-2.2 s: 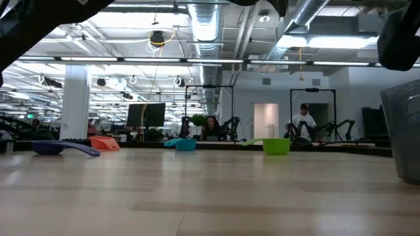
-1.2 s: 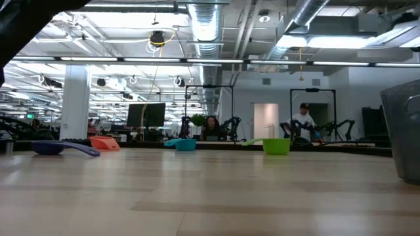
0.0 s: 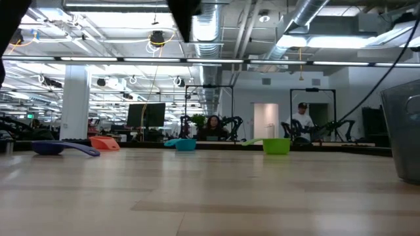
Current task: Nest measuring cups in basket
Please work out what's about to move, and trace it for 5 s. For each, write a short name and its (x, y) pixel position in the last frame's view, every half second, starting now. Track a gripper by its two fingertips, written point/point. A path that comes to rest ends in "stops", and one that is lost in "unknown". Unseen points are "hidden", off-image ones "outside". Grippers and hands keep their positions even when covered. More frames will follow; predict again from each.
gray plastic basket: (404, 130) (404, 130) (404, 130) (404, 130) (404, 130) (404, 130) (404, 130) (404, 130) (397, 129) (390, 129) (386, 128)
robot's left gripper: (186, 42)/(185, 36) (129, 57)/(128, 54) (130, 69)/(130, 65) (133, 68)/(134, 63) (139, 65)/(140, 61) (139, 65)/(140, 61) (140, 65)/(140, 61) (143, 64)/(143, 59) (150, 60)/(151, 55) (153, 59)/(154, 53) (153, 59)/(154, 53)

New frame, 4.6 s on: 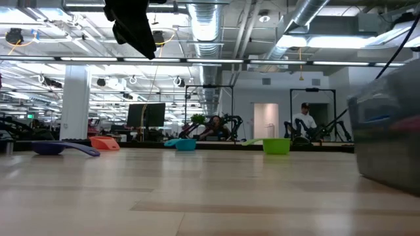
gray plastic basket: (388, 128) (386, 128) (383, 128) (383, 128) (382, 128) (385, 128) (388, 128) (391, 128) (399, 127) (403, 126) (402, 125)
robot's left gripper: (153, 59)/(154, 53) (153, 59)/(154, 53) (153, 59)/(154, 52) (153, 58)/(154, 52) (219, 63)/(222, 50) (300, 119)/(311, 116) (342, 118)/(357, 111) (346, 116)/(362, 109) (352, 113)/(371, 106) (346, 116)/(364, 110) (268, 75)/(276, 67)

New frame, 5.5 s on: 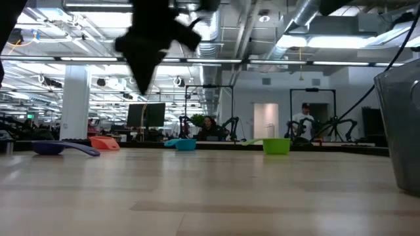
green measuring cup: (274, 146) (274, 146) (274, 146) (274, 146) (274, 146) (274, 146) (275, 146) (276, 146) (277, 146) (281, 145) (294, 137)
robot's left gripper: (147, 90)/(144, 95) (110, 92)/(110, 94) (146, 70)/(148, 70) (143, 84)/(145, 84) (189, 91)/(193, 86) (192, 92)/(203, 80) (193, 91)/(205, 79) (194, 90)/(206, 77) (196, 88)/(207, 75) (198, 86)/(209, 72) (197, 87)/(208, 72)
robot's right gripper: (315, 13)/(317, 14) (279, 50)/(281, 50) (257, 66)/(259, 66) (263, 74)/(264, 75) (253, 93)/(258, 99) (267, 110)/(278, 115) (265, 126)/(275, 130) (277, 140)/(283, 142) (270, 138)/(274, 140) (278, 140)/(280, 141) (283, 157)/(286, 157)

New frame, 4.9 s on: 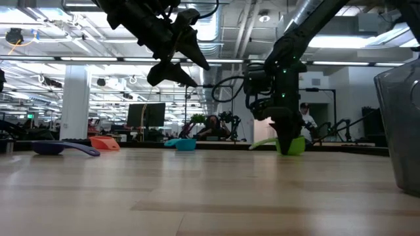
green measuring cup: (287, 145) (324, 104) (361, 63) (402, 34) hidden hidden hidden hidden hidden hidden hidden
robot's left gripper: (197, 86)/(209, 71) (197, 87)/(208, 72) (196, 87)/(206, 74) (197, 86)/(205, 75) (196, 87)/(205, 77) (196, 87)/(205, 77) (196, 87)/(205, 77) (179, 101)/(188, 90) (159, 106)/(170, 107) (194, 121)/(207, 118) (197, 131)/(209, 133)
robot's right gripper: (284, 157)/(287, 157) (277, 140)/(278, 140) (306, 68)/(307, 68) outside outside outside outside (287, 29)/(295, 34) (234, 55)/(239, 59) (233, 56)/(236, 61) (240, 61)/(243, 66)

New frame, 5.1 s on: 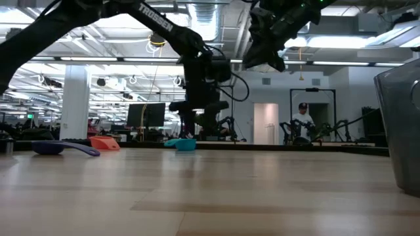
teal measuring cup: (183, 144) (183, 144) (184, 144) (184, 144) (186, 143) (198, 138) (230, 117) (279, 82) (345, 39) (392, 9) (413, 8)
robot's left gripper: (194, 135)/(207, 136) (188, 138)/(201, 141) (183, 142)/(197, 143) (188, 143)/(201, 143) (187, 150)/(196, 150) (207, 146)/(207, 146) (246, 120)/(246, 120) (292, 81)/(292, 81) outside outside outside
robot's right gripper: (242, 62)/(244, 67) (242, 62)/(244, 67) (243, 63)/(245, 68) (243, 63)/(245, 68) (243, 62)/(245, 67) (243, 43)/(245, 49) outside outside outside outside outside

